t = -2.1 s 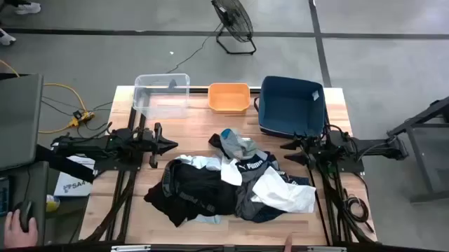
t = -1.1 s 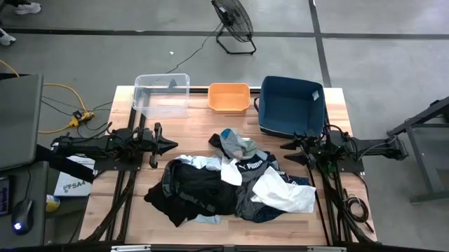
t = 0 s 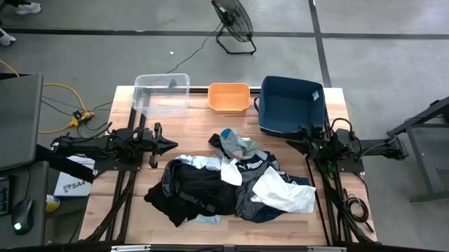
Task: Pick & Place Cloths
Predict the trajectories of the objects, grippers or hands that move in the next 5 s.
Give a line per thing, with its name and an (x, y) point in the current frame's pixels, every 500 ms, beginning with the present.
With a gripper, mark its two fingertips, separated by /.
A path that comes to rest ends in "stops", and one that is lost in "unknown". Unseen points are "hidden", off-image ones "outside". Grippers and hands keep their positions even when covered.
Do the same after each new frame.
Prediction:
robot's right gripper: (285, 141)/(282, 135) (293, 138)/(288, 129) (283, 135)/(282, 126) (258, 145)/(258, 131) (238, 145)/(240, 132) (232, 152)/(233, 140) (232, 155)/(233, 145) (231, 156)/(232, 148) (227, 148)/(228, 147) (230, 152)/(231, 150) (230, 154)/(231, 146)

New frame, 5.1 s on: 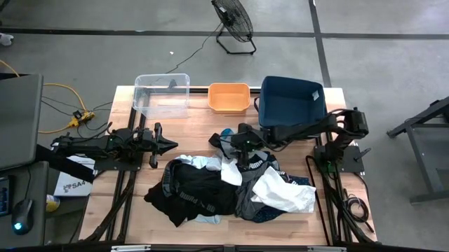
grey sock with blue toe: (232, 143) (232, 143) (231, 141) (234, 127) (237, 112) (238, 100) (234, 100) (230, 100) stops
robot's right gripper: (230, 153)/(230, 146) (231, 150)/(231, 146) (226, 146)/(226, 145) (220, 119)/(220, 119) (233, 93)/(233, 93) (234, 93)/(234, 93) (231, 94)/(232, 94) (227, 93)/(233, 90) (244, 123)/(248, 117) (247, 144)/(247, 136) (244, 147)/(245, 140)

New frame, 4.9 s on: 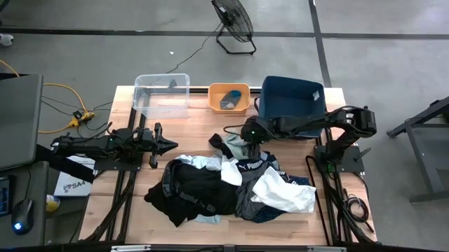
grey-green sock: (241, 145) (241, 145) (241, 145) (241, 145) (239, 144) (238, 143) (228, 126) (224, 99) (225, 86) (227, 88) (230, 93)
robot's right gripper: (244, 146)/(245, 138) (244, 147)/(245, 139) (238, 148)/(237, 140) (240, 148)/(239, 140) (239, 146)/(239, 138) (238, 141)/(238, 140) (221, 117)/(221, 117) (220, 83)/(220, 83) (225, 63)/(225, 63) (223, 65)/(223, 65) (228, 80)/(228, 80)

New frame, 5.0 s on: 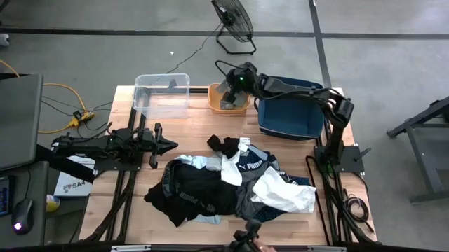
robot's right gripper: (228, 80)/(228, 80) (227, 90)/(227, 89) (226, 93)/(226, 93) (222, 92)/(228, 90) (228, 89)/(232, 86) (236, 106)/(236, 106) (232, 93)/(232, 93) (227, 93)/(227, 93) (221, 96)/(221, 96) (247, 120)/(247, 120) (246, 139)/(246, 139)

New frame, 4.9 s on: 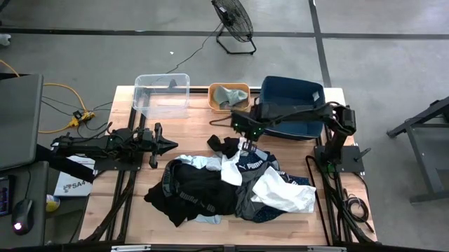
black sock: (224, 146) (224, 146) (224, 146) (224, 146) (224, 145) (227, 138) (218, 116) (229, 90) (233, 88) (230, 94) (228, 98)
robot's right gripper: (250, 137)/(250, 137) (235, 147)/(235, 144) (227, 154)/(225, 143) (224, 153)/(222, 145) (224, 147)/(224, 147) (215, 127)/(215, 127) (214, 96)/(214, 96) (230, 64)/(230, 64) (234, 65)/(235, 65) (227, 79)/(227, 79) (221, 89)/(221, 89)

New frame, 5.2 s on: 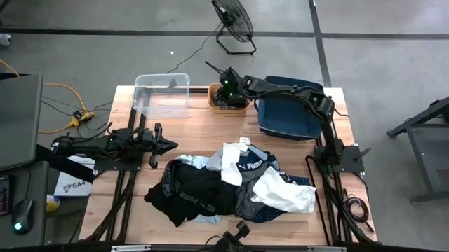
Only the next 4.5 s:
robot's right gripper: (220, 93)/(220, 93) (220, 97)/(221, 97) (215, 96)/(220, 94) (227, 98)/(233, 94) (234, 110)/(234, 110) (236, 109)/(236, 109) (232, 98)/(232, 98) (230, 101)/(230, 101) (226, 102)/(227, 101) (228, 126)/(231, 120)

